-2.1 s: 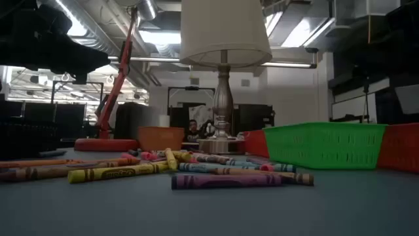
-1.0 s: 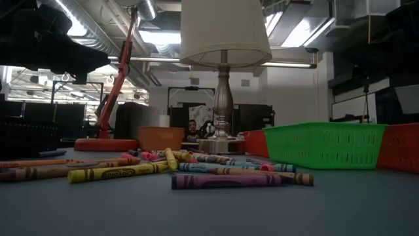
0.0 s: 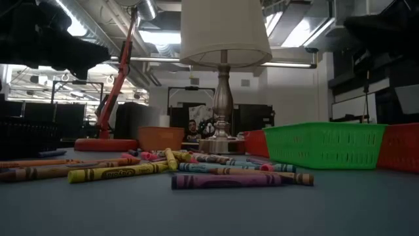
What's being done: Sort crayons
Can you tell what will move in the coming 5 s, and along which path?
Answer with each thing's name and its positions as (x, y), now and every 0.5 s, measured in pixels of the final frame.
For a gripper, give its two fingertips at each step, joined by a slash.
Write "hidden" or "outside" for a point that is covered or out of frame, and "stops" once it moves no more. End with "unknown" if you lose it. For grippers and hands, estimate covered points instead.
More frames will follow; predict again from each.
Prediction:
robot's left gripper: (112, 54)/(108, 50) (112, 37)/(108, 31) (117, 45)/(114, 39) (118, 46)/(114, 41) (118, 46)/(114, 41) (118, 47)/(114, 41) (118, 47)/(114, 42) stops
robot's right gripper: (348, 20)/(346, 23) (350, 9)/(338, 25) (341, 5)/(330, 21) (282, 8)/(278, 22) (230, 44)/(232, 53) (216, 99)/(222, 102) (216, 139)/(222, 138) (215, 141)/(222, 141) (219, 160)/(225, 158) (219, 163)/(224, 161) (221, 164)/(222, 163)

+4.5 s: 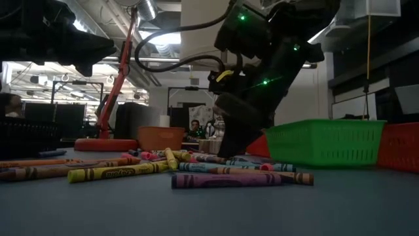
gray crayon: (213, 159) (218, 159) (222, 150) (237, 115) (273, 76) (316, 93) (325, 113) (320, 115) hidden hidden hidden
robot's left gripper: (118, 49)/(114, 44) (118, 50)/(114, 45) (118, 50)/(114, 45) (118, 50)/(114, 45) (118, 50)/(114, 45) (118, 50)/(114, 45) (117, 49)/(113, 44) (113, 44)/(108, 38) (113, 45)/(108, 39) (114, 38)/(109, 31) (137, 25)/(133, 20)
robot's right gripper: (219, 163)/(224, 161) (221, 164)/(222, 163) (220, 153)/(221, 153) (219, 107)/(220, 108) (281, 76)/(281, 76) (316, 102)/(316, 101) (325, 115)/(325, 115) (319, 119)/(319, 119) (315, 121)/(316, 120) (317, 121)/(318, 120) (322, 104)/(323, 104)

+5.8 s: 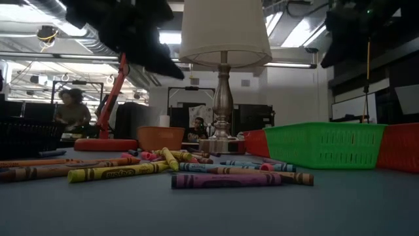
brown crayon: (160, 154) (160, 154) (160, 154) (160, 154) (160, 154) (160, 154) (160, 154) (160, 154) (160, 154) (186, 129) (212, 103)
robot's left gripper: (185, 81)/(182, 78) (175, 119)/(172, 118) (170, 146)/(165, 147) (161, 152)/(156, 153) (165, 151)/(160, 152) (164, 152)/(159, 153) (157, 155)/(152, 156) (150, 158)/(145, 159) (148, 158)/(147, 158) (151, 156)/(151, 156) (184, 127)/(184, 127)
robot's right gripper: (321, 65)/(322, 67) (305, 45)/(305, 47) (300, 59)/(299, 61) (296, 92)/(295, 94) (287, 92)/(286, 94) (286, 91)/(285, 93) (286, 91)/(285, 93) (286, 91)/(285, 93) (286, 91)/(285, 93) (282, 87)/(281, 90) (265, 66)/(263, 75)

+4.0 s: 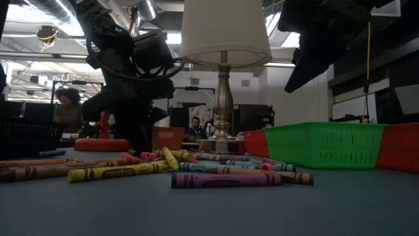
brown crayon: (160, 154) (186, 129) (212, 103) (238, 78) (248, 62) (249, 61) (249, 61) (253, 74) (283, 88) (313, 102) (318, 110)
robot's left gripper: (148, 158)/(147, 158) (151, 156)/(151, 156) (184, 127)/(184, 127) (216, 86)/(216, 86) (228, 71)/(228, 71) (228, 71)/(228, 71) (229, 69)/(228, 69) (230, 70)/(229, 67) (229, 73)/(228, 70) stops
robot's right gripper: (286, 91)/(285, 93) (282, 87)/(281, 90) (265, 66)/(263, 75) (253, 51)/(250, 59) (253, 51)/(250, 59) (252, 55)/(252, 58) (253, 56)/(252, 58) (259, 65)/(259, 66) (300, 92)/(299, 92) (316, 97)/(316, 97) (320, 112)/(321, 112)

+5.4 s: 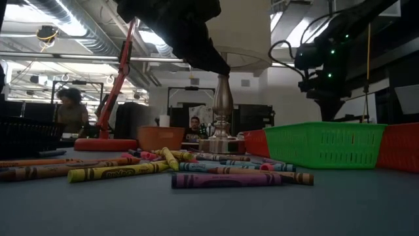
dark gray crayon: (183, 153) (183, 153) (183, 153) (183, 153) (183, 153) (183, 153) (183, 153) (183, 153) (183, 153) (191, 148) (200, 143)
robot's left gripper: (229, 73)/(228, 70) (229, 74)/(228, 71) (207, 100)/(207, 98) (180, 134)/(179, 134) (173, 148)/(171, 148) (165, 155)/(163, 156) (174, 150)/(172, 150) (180, 145)/(177, 145) (177, 163)/(174, 164) (174, 165)/(173, 166) (182, 159)/(182, 159)
robot's right gripper: (325, 127)/(326, 127) (325, 130)/(326, 130) (324, 131)/(327, 130) (323, 131)/(327, 130) (323, 131)/(327, 130) (329, 132)/(333, 130) (334, 125)/(338, 124) (334, 114)/(338, 114) (324, 100)/(328, 103) (309, 81)/(311, 86) (307, 64)/(306, 71)

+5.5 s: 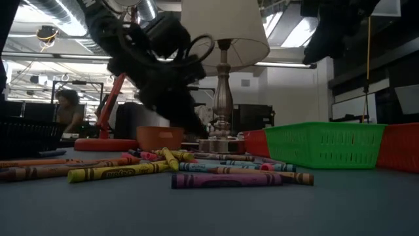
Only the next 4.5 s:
dark gray crayon: (209, 138) (244, 86) (266, 50) (268, 40) (269, 40) (269, 39) (270, 38) (270, 38) (277, 56) (282, 67)
robot's left gripper: (210, 133)/(210, 133) (250, 79)/(250, 79) (266, 47)/(267, 47) (270, 37)/(270, 36) (270, 37)/(270, 36) (270, 37)/(270, 36) (271, 35)/(271, 35) (271, 36)/(271, 35) (270, 38)/(271, 35) (255, 68)/(256, 65)
robot's right gripper: (303, 56)/(302, 64) (288, 38)/(288, 48) (281, 29)/(281, 40) (281, 29)/(281, 39) (280, 33)/(280, 35) (279, 33)/(279, 37) (278, 31)/(278, 35) (278, 33)/(278, 34) (279, 35)/(279, 37) (298, 78)/(298, 78)

